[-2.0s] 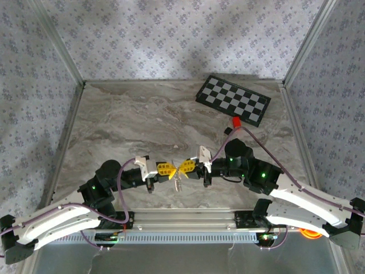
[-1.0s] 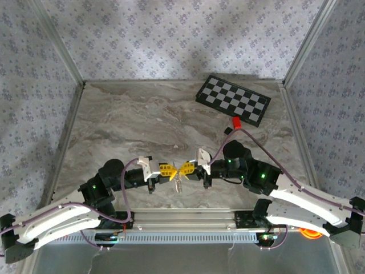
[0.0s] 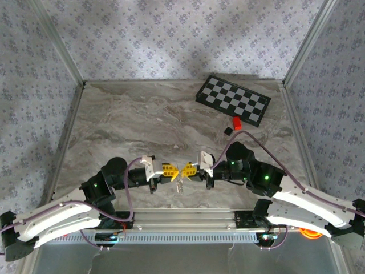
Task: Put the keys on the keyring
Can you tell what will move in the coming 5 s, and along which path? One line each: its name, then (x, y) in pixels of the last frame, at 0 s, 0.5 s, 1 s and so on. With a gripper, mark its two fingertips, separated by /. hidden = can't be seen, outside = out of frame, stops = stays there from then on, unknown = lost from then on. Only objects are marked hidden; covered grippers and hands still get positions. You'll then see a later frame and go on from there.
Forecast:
metal keyring holder with rings: (179, 179) (180, 179) (180, 179) (180, 177) (180, 174) (180, 172) (181, 175) (181, 177) (181, 178) (181, 178) (185, 172)
robot's right gripper: (183, 172)/(183, 172) (183, 173)/(183, 173) (184, 174)/(184, 173) (185, 173)/(185, 172) (189, 175)/(191, 164) (189, 165)/(192, 157) (187, 172)/(189, 165) (185, 174)/(185, 167) (181, 172)/(181, 169) (182, 171)/(182, 170) (184, 166)/(184, 166)

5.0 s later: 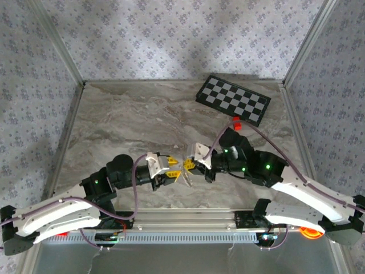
metal keyring holder with rings: (185, 172) (186, 180) (184, 180) (185, 179) (186, 178) (186, 178) (185, 179) (186, 180) (187, 183) stops
key with yellow head: (186, 170) (188, 176) (188, 176) (188, 176) (188, 177) (188, 178) (188, 180) stops
robot's left gripper: (178, 162)/(180, 170) (179, 166)/(181, 172) (180, 166)/(183, 173) (180, 167)/(182, 174) (182, 168)/(184, 172) (184, 171)/(184, 171) (184, 172)/(184, 172) (187, 174)/(187, 174) (187, 177)/(187, 177) (186, 176)/(186, 176) (185, 172)/(186, 177)
robot's right gripper: (184, 166)/(184, 166) (187, 173)/(187, 173) (187, 174)/(187, 174) (187, 172)/(188, 172) (187, 173)/(187, 173) (187, 172)/(187, 172) (186, 178)/(187, 171) (189, 179)/(189, 172) (188, 178)/(189, 171) (189, 178)/(189, 174) (190, 176)/(190, 176)

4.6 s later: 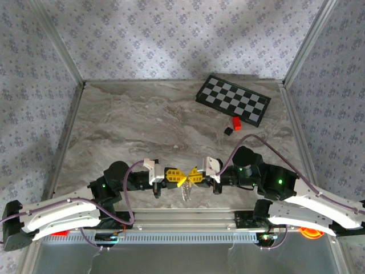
metal keyring holder with rings: (186, 186) (186, 183) (186, 181) (186, 179) (186, 181) (186, 183) (189, 180) (186, 177) (185, 180) (186, 180) (190, 178)

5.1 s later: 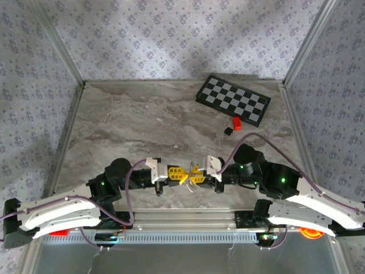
metal keyring holder with rings: (191, 178) (190, 178) (189, 178) (188, 179) (190, 180) (191, 180) (190, 181) (187, 183) (185, 188) (188, 183) (190, 183)

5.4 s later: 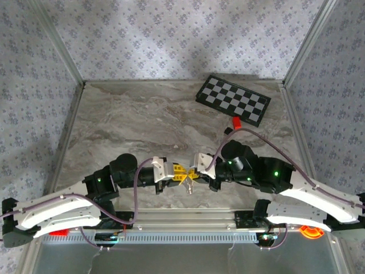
robot's left gripper: (186, 171)/(187, 175) (186, 174)/(186, 174) (186, 171)/(186, 171) (189, 173)/(189, 173) (189, 173)/(189, 173) (189, 174)/(189, 174) (187, 174)/(187, 175) (187, 175)/(187, 175) (187, 177)/(187, 177) stops
robot's right gripper: (189, 174)/(189, 174) (190, 176)/(190, 176) (192, 176)/(192, 172) (193, 180)/(193, 173) (193, 178)/(194, 171) (192, 175)/(192, 174) (191, 175)/(191, 175) (191, 176)/(191, 176) (192, 179)/(192, 175) (194, 179)/(194, 179) (194, 184)/(194, 177)

